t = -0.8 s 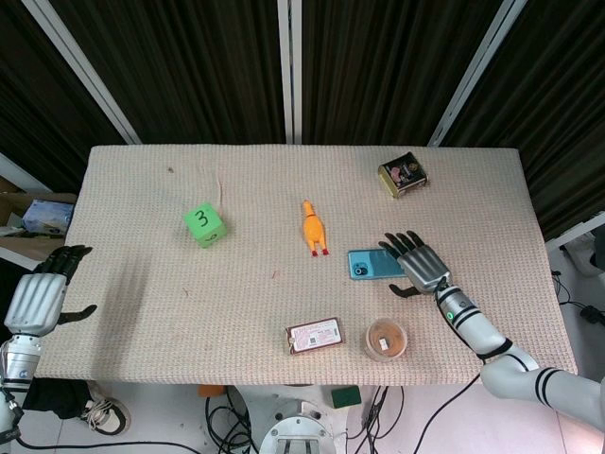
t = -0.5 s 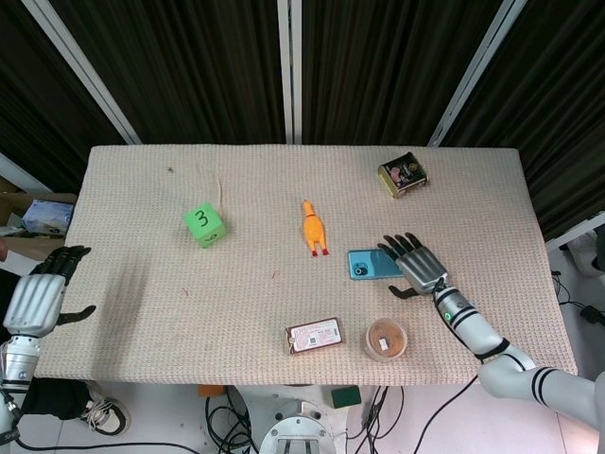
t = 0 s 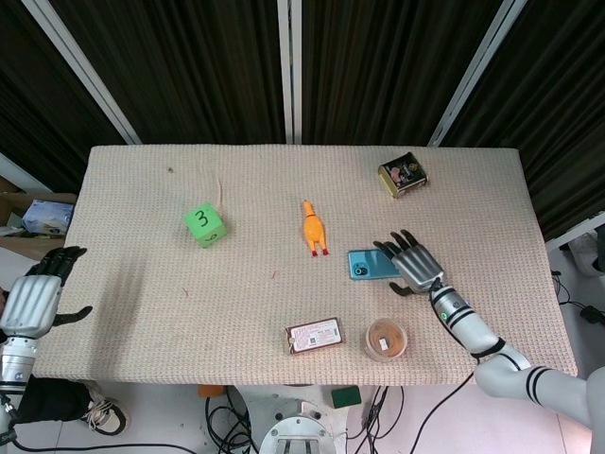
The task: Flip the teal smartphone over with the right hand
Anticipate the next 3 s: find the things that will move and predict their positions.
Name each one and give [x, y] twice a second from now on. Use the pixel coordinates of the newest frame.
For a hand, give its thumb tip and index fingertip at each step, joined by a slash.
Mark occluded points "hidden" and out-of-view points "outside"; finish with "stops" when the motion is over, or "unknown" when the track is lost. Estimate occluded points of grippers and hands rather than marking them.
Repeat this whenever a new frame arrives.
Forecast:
teal smartphone: [377, 264] [377, 264] [377, 263] [380, 261] [383, 258] [383, 254] [382, 246]
right robot hand: [390, 284]/[374, 243] [390, 282]/[372, 246] [388, 279]/[372, 249] [387, 269]/[377, 251] [388, 262]/[377, 240] [390, 259]/[373, 219] [394, 256]/[371, 203]

